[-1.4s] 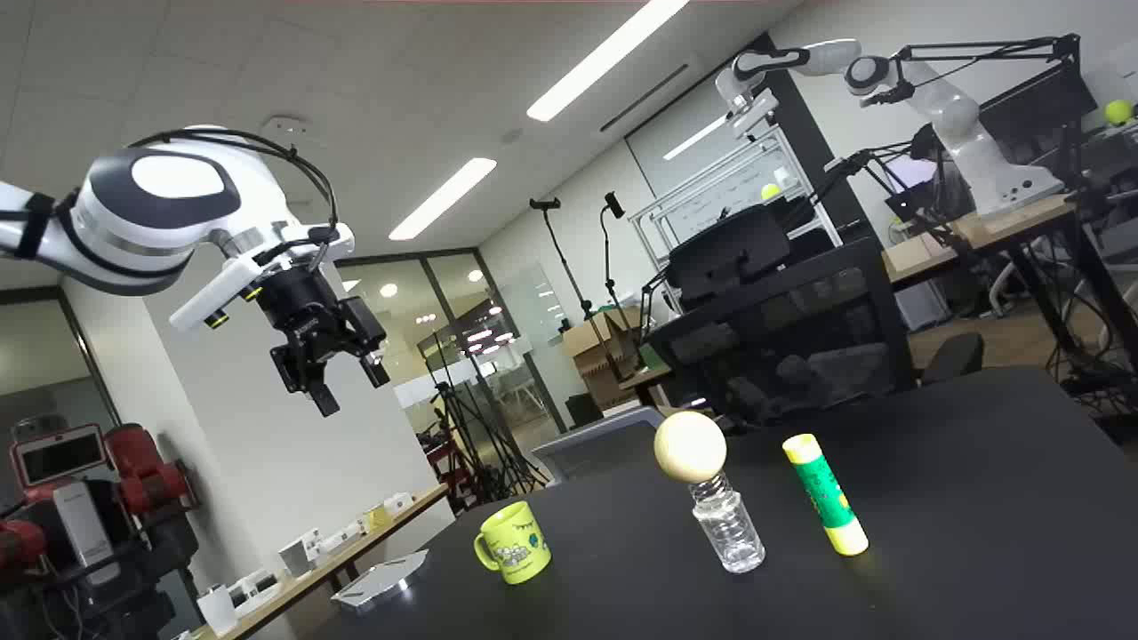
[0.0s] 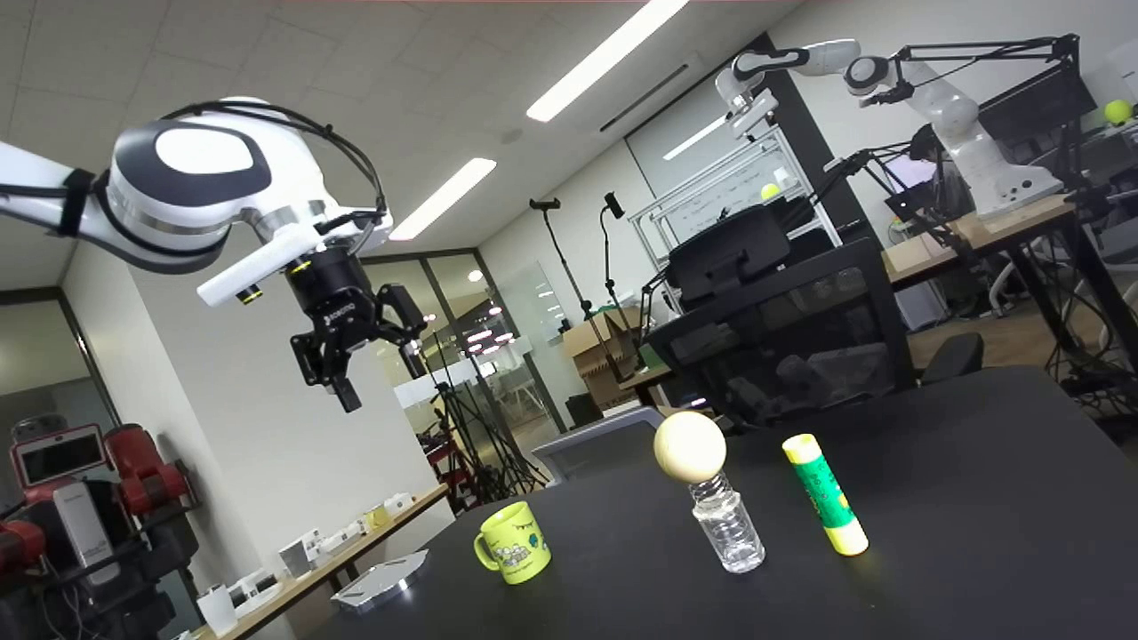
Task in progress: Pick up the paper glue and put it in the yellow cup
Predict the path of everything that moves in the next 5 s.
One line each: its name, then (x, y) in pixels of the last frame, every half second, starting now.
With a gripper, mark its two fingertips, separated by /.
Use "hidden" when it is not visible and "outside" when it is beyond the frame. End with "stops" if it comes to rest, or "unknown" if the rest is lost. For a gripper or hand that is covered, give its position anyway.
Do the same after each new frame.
gripper: (419, 376)/(359, 407) (513, 336)/(443, 376) (610, 241)/(531, 298) (665, 194)/(584, 255) (667, 198)/(587, 258) (722, 247)/(645, 294) (775, 292)/(701, 333) (825, 363)/(742, 395) (858, 420)/(768, 447) (868, 458)/(784, 477) (846, 482)/(810, 489)

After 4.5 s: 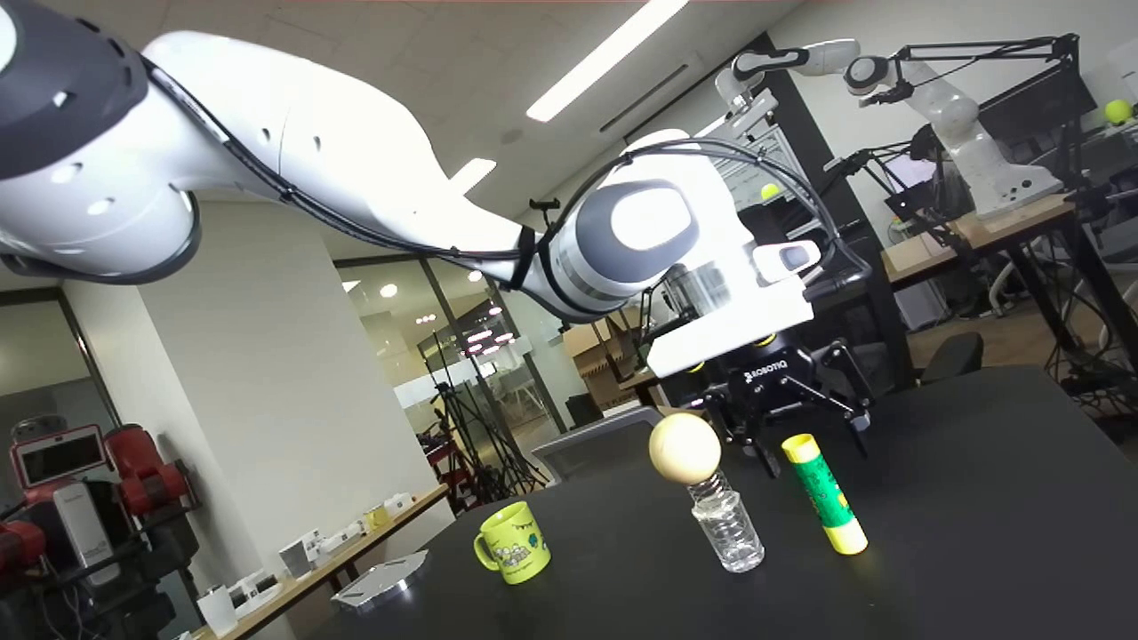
green and yellow glue stick: (825, 494) (826, 489) (810, 408) (738, 347) (608, 370) (493, 429) (446, 460) (455, 470) (478, 484) (495, 498) (503, 512)
gripper: (869, 456)/(782, 476) (849, 481)/(808, 489) (838, 417)/(806, 426) (755, 312)/(728, 325) (609, 355)/(590, 365) (488, 419)/(470, 428) (450, 454)/(432, 463) (459, 455)/(440, 464) (492, 478)/(474, 488) (502, 486)/(484, 496) (511, 505)/(493, 515)

